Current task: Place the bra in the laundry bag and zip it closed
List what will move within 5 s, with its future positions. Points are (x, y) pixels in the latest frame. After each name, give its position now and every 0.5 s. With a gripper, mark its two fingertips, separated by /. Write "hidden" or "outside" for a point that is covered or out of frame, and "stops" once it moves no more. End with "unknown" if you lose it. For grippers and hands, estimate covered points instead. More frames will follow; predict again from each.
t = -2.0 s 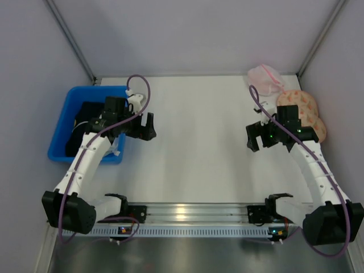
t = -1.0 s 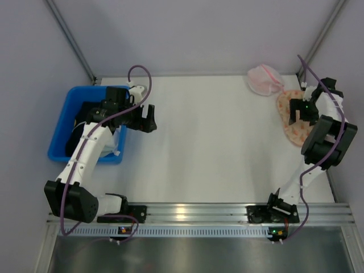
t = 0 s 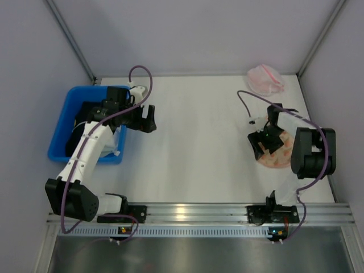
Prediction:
peach patterned laundry bag: (278, 139) (249, 129) (241, 126) (241, 126) (241, 126) (243, 125) (249, 121) (236, 127) (234, 128) (223, 130) (199, 129)
robot's left gripper: (138, 123)/(155, 128) (136, 123)/(154, 128) (137, 122)/(154, 127) (137, 121)/(155, 126) (138, 122)/(155, 126) (138, 122)/(155, 126) (138, 122)/(155, 126) (137, 121)/(155, 126) (139, 121)/(156, 127) (135, 121)/(152, 125) (126, 119)/(143, 118)
robot's right gripper: (257, 159)/(270, 154) (233, 154)/(242, 144) (240, 130)/(251, 127) (256, 136)/(263, 137) (257, 135)/(260, 135) (262, 127)/(262, 127) (237, 115)/(237, 115) (206, 131)/(211, 128) (245, 120)/(251, 117) (243, 135)/(249, 133) (202, 142)/(209, 141)

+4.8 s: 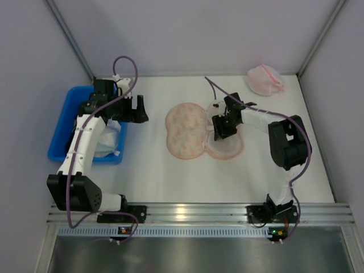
peach patterned laundry bag: (205, 130) (188, 125) (190, 126) stops
black bra: (86, 126) (86, 126) (86, 126) (86, 126) (86, 126) (85, 115) (84, 100) (86, 85) (84, 66) (82, 67) (132, 78)
robot's left gripper: (130, 118)/(147, 119) (122, 117)/(140, 115) (105, 116)/(125, 115) (83, 115)/(99, 111) (86, 109)/(100, 106) (92, 104)/(92, 104) (80, 76)/(80, 76) (78, 62)/(78, 62) (71, 43)/(71, 43) (70, 42)/(70, 42) (122, 56)/(122, 56)
robot's right gripper: (215, 140)/(222, 138) (193, 137)/(199, 137) (200, 136)/(214, 129) (215, 132)/(230, 123) (220, 130)/(235, 123) (221, 130)/(236, 124) (225, 120)/(240, 114) (224, 116)/(238, 109) (224, 115)/(238, 107) (223, 115)/(237, 107) (219, 85)/(231, 78)

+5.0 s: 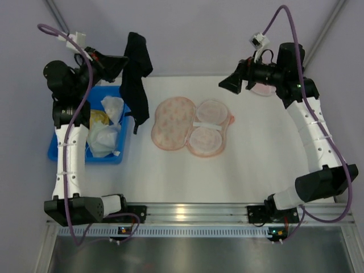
black bra: (136, 79) (175, 95) (188, 102) (193, 105) (198, 109) (215, 115) (227, 138) (219, 145) (208, 144) (207, 141) (206, 136)
robot's left gripper: (127, 57)/(127, 57) (171, 73)/(171, 73) (184, 82)/(184, 82) (186, 86)/(186, 86) (186, 89)/(186, 89) (184, 81)/(185, 81) (179, 92)/(185, 94) (180, 112)/(186, 113) (176, 139)/(181, 140) (174, 150)/(179, 151) (172, 149)/(178, 151)
robot's right gripper: (219, 83)/(231, 75) (216, 90)/(230, 72) (211, 105)/(224, 84) (197, 100)/(211, 87) (213, 88)/(213, 88) (224, 92)/(224, 92) (231, 90)/(231, 90) (228, 108)/(228, 108) (210, 114)/(210, 114) (217, 94)/(217, 94) (216, 82)/(216, 82)

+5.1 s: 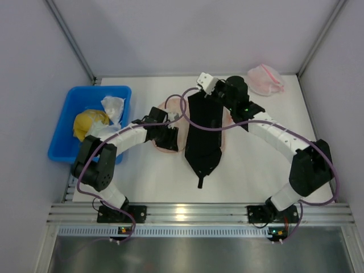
peach patterned laundry bag: (191, 128) (191, 128) (190, 128) (190, 133) (195, 148) stops
black bra: (205, 135) (204, 137) (204, 137) (201, 145) (197, 160) stops
robot's left gripper: (171, 149)/(178, 150) (168, 135)/(177, 137) (165, 131)/(175, 134) (161, 133)/(171, 135) (164, 130)/(173, 133) (164, 137)/(171, 142) (159, 149)/(166, 155) (157, 164)/(163, 171) (159, 164)/(165, 171) (163, 166)/(164, 166) (164, 163)/(164, 163)
robot's right gripper: (213, 84)/(213, 84) (209, 96)/(211, 93) (217, 111)/(221, 108) (219, 130)/(220, 129) (223, 155)/(226, 155) (227, 141)/(233, 137) (225, 138)/(231, 134) (227, 136)/(227, 136) (227, 138)/(230, 136) (228, 136)/(228, 136) (232, 137)/(232, 137)

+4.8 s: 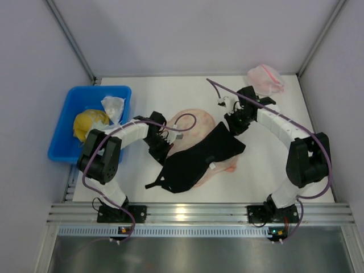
robot's left gripper: (164, 165)/(164, 165) (162, 161)/(163, 162) (162, 172)/(165, 181) (164, 176)/(164, 176) (161, 174)/(161, 174) (166, 167)/(166, 167) (189, 164)/(190, 169) (172, 157)/(176, 168) (173, 158)/(178, 168) (179, 166)/(179, 166) (197, 161)/(199, 164)
robot's right gripper: (231, 135)/(231, 135) (233, 150)/(233, 150) (232, 151)/(232, 151) (231, 147)/(231, 147) (229, 141)/(229, 141) (229, 145)/(229, 145) stops

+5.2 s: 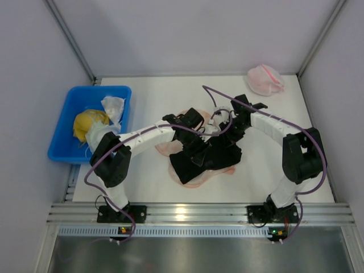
black bra: (205, 157) (205, 157) (205, 157) (205, 157) (204, 157) (207, 157) (204, 158) (200, 159) stops
robot's left gripper: (197, 159)/(201, 165) (185, 145)/(191, 153) (183, 144)/(190, 152) (183, 144)/(190, 152) (182, 143)/(189, 151) (180, 144)/(188, 152) (171, 141)/(180, 147) (165, 143)/(175, 148) (161, 139)/(172, 144) (156, 119)/(169, 123) (157, 123)/(164, 125)
robot's right gripper: (226, 146)/(227, 145) (231, 135)/(238, 131) (243, 148)/(249, 146) (238, 150)/(246, 148) (239, 147)/(239, 147) (249, 141)/(249, 141) (227, 137)/(227, 137) (205, 155)/(205, 155) (202, 161)/(205, 156) (215, 141)/(225, 129) (231, 144)/(243, 136)

